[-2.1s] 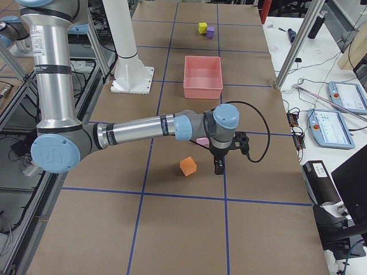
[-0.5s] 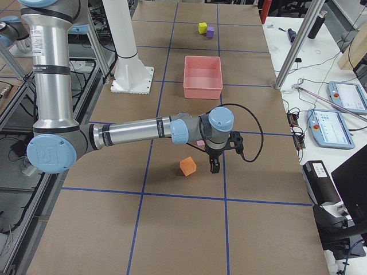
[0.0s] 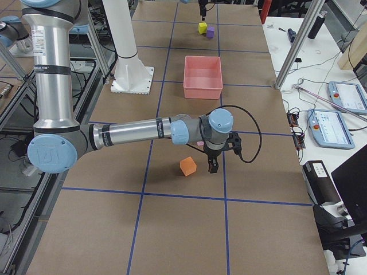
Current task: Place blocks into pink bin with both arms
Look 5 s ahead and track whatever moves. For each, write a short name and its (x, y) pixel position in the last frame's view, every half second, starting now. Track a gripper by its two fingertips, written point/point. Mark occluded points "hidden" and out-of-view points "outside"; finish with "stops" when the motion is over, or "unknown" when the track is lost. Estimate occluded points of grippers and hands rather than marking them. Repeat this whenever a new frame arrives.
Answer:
yellow block: (202, 27) (202, 27) (202, 27) (204, 28) (208, 30) (209, 35) (206, 45) (203, 55) (199, 62) (198, 67) (198, 70)
pink block: (202, 138) (202, 138) (202, 138) (202, 138) (202, 138) (202, 138) (202, 138) (202, 138) (201, 137) (201, 120) (202, 99)
robot's left gripper: (201, 15)/(202, 20) (200, 20)/(202, 25) (201, 23)/(202, 28) (204, 27)/(205, 30) (208, 27)/(210, 29) (211, 34)/(213, 35) (208, 41)/(212, 42) (199, 56)/(202, 57) (197, 63)/(200, 65) (202, 55)/(206, 58) (208, 35)/(209, 38)
robot's right gripper: (208, 152)/(211, 170) (207, 151)/(210, 169) (206, 151)/(209, 168) (203, 146)/(205, 162) (200, 135)/(202, 151) (199, 128)/(201, 141) (204, 128)/(207, 141) (201, 128)/(206, 141) (199, 130)/(203, 140) (203, 120)/(206, 128) (211, 85)/(212, 92)

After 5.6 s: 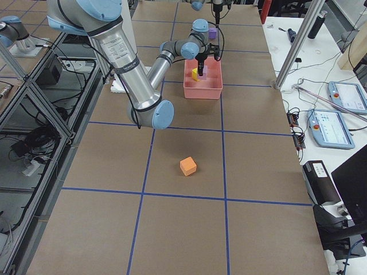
purple block: (212, 33) (212, 33) (212, 33) (212, 34) (215, 36) (218, 39) (214, 48) (210, 58) (209, 65) (210, 69) (211, 74)
pink block: (202, 73) (198, 76) (196, 80) (195, 84) stops
robot's left gripper: (216, 22)/(216, 27) (216, 23)/(216, 28) (215, 24)/(216, 30) (213, 28)/(214, 33) (212, 32)/(213, 35) (217, 36)/(219, 39) (212, 45)/(215, 47) (207, 56)/(210, 60) (208, 61)/(211, 64) (209, 62)/(212, 66) (209, 59)/(214, 65)
robot's right gripper: (202, 69)/(201, 75) (197, 73)/(197, 79) (197, 74)/(196, 82) (197, 74)/(196, 83) (202, 74)/(201, 85) (199, 98)/(200, 111) (191, 124)/(195, 138) (188, 140)/(195, 153) (189, 148)/(198, 161) (186, 155)/(196, 167) (185, 161)/(195, 174)

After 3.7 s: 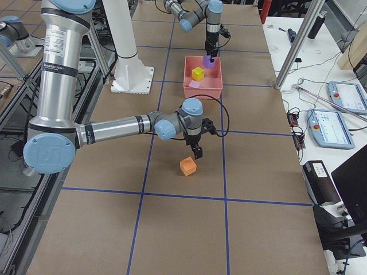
purple block: (209, 62) (209, 66) (210, 71) (211, 76) (211, 76) (211, 76) hidden hidden hidden (211, 76) (211, 76)
orange block: (188, 166) (188, 167) (188, 167) (189, 168) (196, 154) (204, 139) (209, 100) (209, 86) (207, 87) stops
robot's left gripper: (208, 59)/(211, 62) (208, 62)/(211, 65) (209, 61)/(213, 66) (209, 59)/(214, 65) (210, 57)/(214, 63) (207, 42)/(210, 47) (205, 29)/(206, 34) (205, 29)/(206, 34) (205, 29)/(206, 35) (205, 29)/(206, 35) (206, 20)/(206, 26)
robot's right gripper: (189, 145)/(197, 157) (189, 151)/(198, 163) (185, 158)/(195, 170) (185, 162)/(194, 175) (185, 163)/(192, 172) (197, 142)/(201, 152) (211, 97)/(212, 106) (207, 74)/(205, 81) (208, 76)/(206, 82) (210, 74)/(207, 83) (211, 77)/(208, 88)

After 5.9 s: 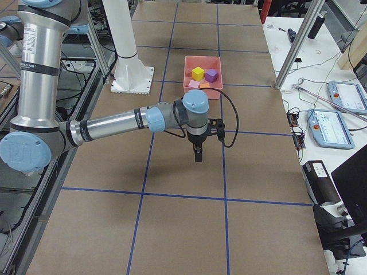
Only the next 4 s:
robot's right gripper: (197, 143)/(199, 160) (190, 161)/(191, 181) (196, 160)/(196, 179) (201, 164)/(202, 183) (200, 166)/(201, 186) stops

